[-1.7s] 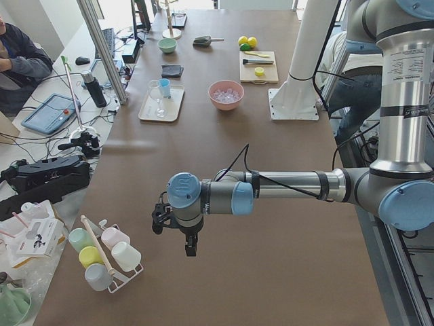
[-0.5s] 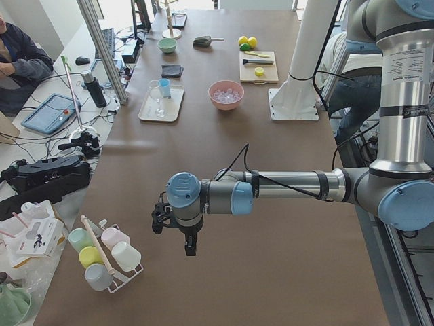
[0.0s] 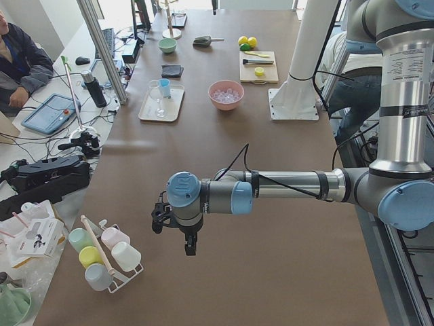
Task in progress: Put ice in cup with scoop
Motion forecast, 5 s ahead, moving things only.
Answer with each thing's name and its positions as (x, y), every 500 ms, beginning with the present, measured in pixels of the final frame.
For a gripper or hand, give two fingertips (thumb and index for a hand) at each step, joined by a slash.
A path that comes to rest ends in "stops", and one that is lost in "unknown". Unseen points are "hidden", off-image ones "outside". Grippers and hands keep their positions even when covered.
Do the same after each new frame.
robot's left gripper: (193, 250)/(195, 224) (193, 248)/(194, 223) (192, 246)/(193, 221) (193, 246)/(193, 221) (193, 246)/(193, 221) (193, 246)/(193, 221) (193, 246)/(193, 221) (193, 246)/(193, 220) (192, 245)/(193, 220) (190, 239)/(192, 214) (186, 218)/(191, 196)
robot's right gripper: (216, 17)/(216, 12) (218, 29)/(218, 23) (218, 33)/(219, 27) (218, 39)/(220, 34) (216, 45)/(217, 40) (216, 48)/(218, 42) (217, 48)/(219, 42) (219, 46)/(220, 41) stops

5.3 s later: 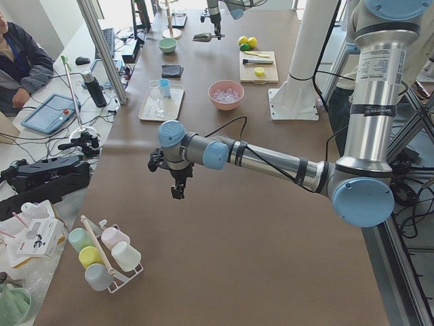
metal scoop: (205, 37) (203, 32) (205, 33) (208, 38) (211, 42) (214, 45) (217, 47) (220, 50) (221, 59) (225, 64) (226, 69)
person's hand: (14, 101)/(14, 107) (13, 101)/(13, 107) (11, 91)/(9, 97) (7, 76)/(5, 81) (4, 61)/(1, 65) outside outside outside outside outside outside
robot's left gripper: (182, 199)/(190, 179) (182, 173)/(192, 157) (187, 162)/(199, 148) (188, 156)/(201, 143) (190, 151)/(204, 139) (198, 133)/(213, 122) (204, 120)/(220, 112) (206, 114)/(223, 108) (206, 113)/(223, 109) (212, 109)/(228, 107) (212, 114)/(229, 113)
robot's right gripper: (221, 42)/(221, 40) (221, 35)/(221, 33) (219, 32)/(218, 31) (218, 30)/(216, 29) (220, 35)/(217, 34) (226, 37)/(223, 36) (228, 32)/(225, 32) (224, 37)/(220, 37) (224, 42)/(220, 42) (228, 44)/(225, 45) (229, 48)/(226, 49)

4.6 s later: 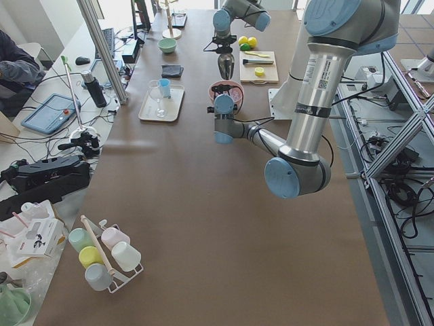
metal scoop: (226, 65) (227, 70) (227, 75) (228, 79) (228, 82) (228, 83) (227, 84) stops
robot's right gripper: (229, 45)/(225, 46) (229, 50)/(226, 50) (230, 53)/(227, 53) (231, 56)/(227, 57) (232, 62)/(228, 62) (231, 67)/(228, 66) (231, 70)/(227, 69) (232, 71)/(228, 71) (232, 72)/(229, 71) (231, 74)/(228, 73) (230, 76)/(227, 75)

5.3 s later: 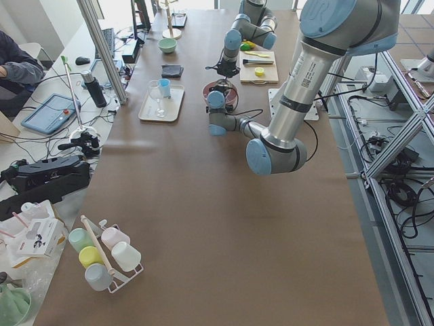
metal scoop: (223, 84) (222, 84) (221, 84) (222, 82) (223, 78) (221, 73) (214, 65) (208, 58) (195, 58) (186, 60) (182, 62)
robot's left gripper: (213, 111)/(227, 110) (213, 111)/(227, 110) (213, 112)/(228, 111) (213, 111)/(228, 110) (212, 111)/(227, 110) (210, 111)/(225, 110) (206, 113)/(222, 112) (203, 116)/(219, 113) (199, 123)/(215, 119) (186, 139)/(202, 134) (172, 152)/(189, 146)
robot's right gripper: (229, 78)/(226, 77) (229, 78)/(226, 77) (229, 78)/(226, 77) (230, 77)/(226, 75) (233, 69)/(230, 68) (234, 64)/(231, 63) (233, 62)/(230, 61) (225, 55)/(222, 53) (214, 56)/(212, 54) (203, 55)/(201, 53) (200, 54)/(198, 53)

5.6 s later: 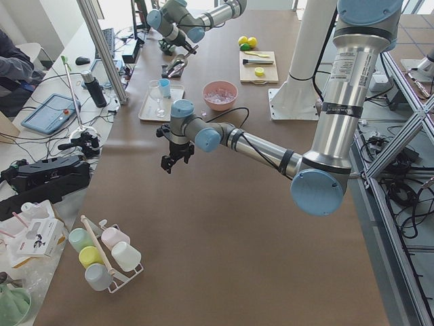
metal scoop: (177, 65) (176, 66) (174, 67) (174, 63) (174, 56) (184, 49) (194, 42) (203, 36) (206, 42) (209, 47) (211, 51)
robot's left gripper: (169, 173)/(185, 163) (175, 200)/(187, 185) (182, 224)/(189, 203) (187, 244)/(191, 219) (188, 252)/(190, 226) stops
robot's right gripper: (197, 53)/(195, 51) (195, 52)/(193, 50) (194, 51)/(192, 49) (193, 50)/(191, 48) (195, 40)/(193, 38) (209, 30)/(207, 29) (220, 31)/(219, 29) (220, 43)/(220, 40) (221, 48)/(222, 46) (226, 53)/(226, 51) (227, 55)/(228, 53)

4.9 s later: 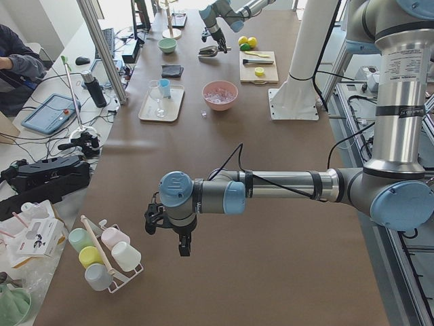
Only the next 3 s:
robot's right gripper: (227, 54)/(228, 52) (226, 57)/(227, 50) (218, 43)/(220, 36) (217, 19)/(217, 14) (220, 7)/(218, 2) (224, 7)/(222, 2) (224, 7)/(222, 2)

